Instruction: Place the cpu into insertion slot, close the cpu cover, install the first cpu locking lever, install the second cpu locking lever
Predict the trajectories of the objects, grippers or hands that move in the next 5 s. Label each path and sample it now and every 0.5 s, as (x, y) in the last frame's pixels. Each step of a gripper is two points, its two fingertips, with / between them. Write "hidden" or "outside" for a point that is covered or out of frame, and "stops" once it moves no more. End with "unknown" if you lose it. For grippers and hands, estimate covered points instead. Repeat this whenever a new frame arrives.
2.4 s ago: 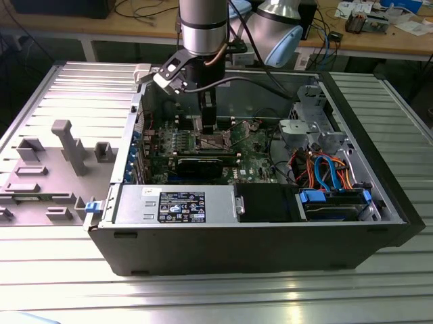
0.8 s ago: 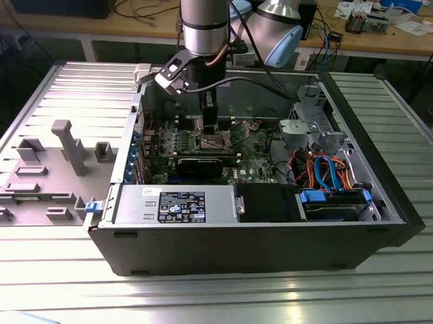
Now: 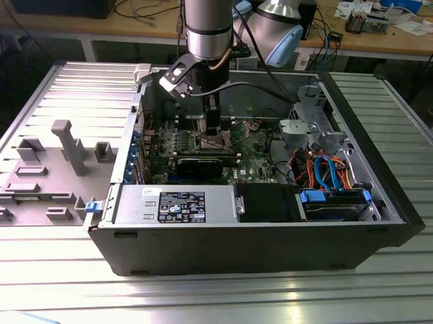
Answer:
square silver CPU: (208, 126) (208, 126) (209, 126) (209, 127) (210, 128) (212, 129) (212, 131) (212, 133) (212, 135) stops
gripper: (211, 135)/(209, 122) (212, 136)/(209, 123) (212, 136)/(210, 123) (213, 136)/(211, 124) (215, 137)/(212, 124) (216, 138)/(214, 125) (216, 141)/(214, 128) (216, 142)/(214, 130) (215, 145)/(214, 132) stops

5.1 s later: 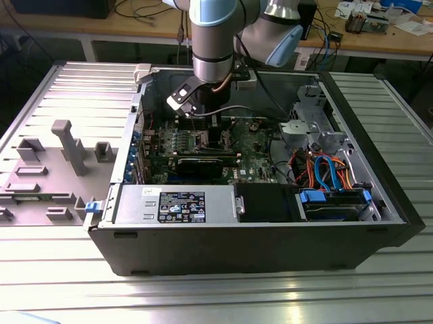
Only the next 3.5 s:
gripper: (214, 147)/(212, 135) (213, 149)/(212, 136) (213, 149)/(212, 137) (213, 149)/(212, 136) (213, 150)/(212, 135) (214, 146)/(212, 132) (214, 142)/(213, 130) (214, 137)/(213, 131)

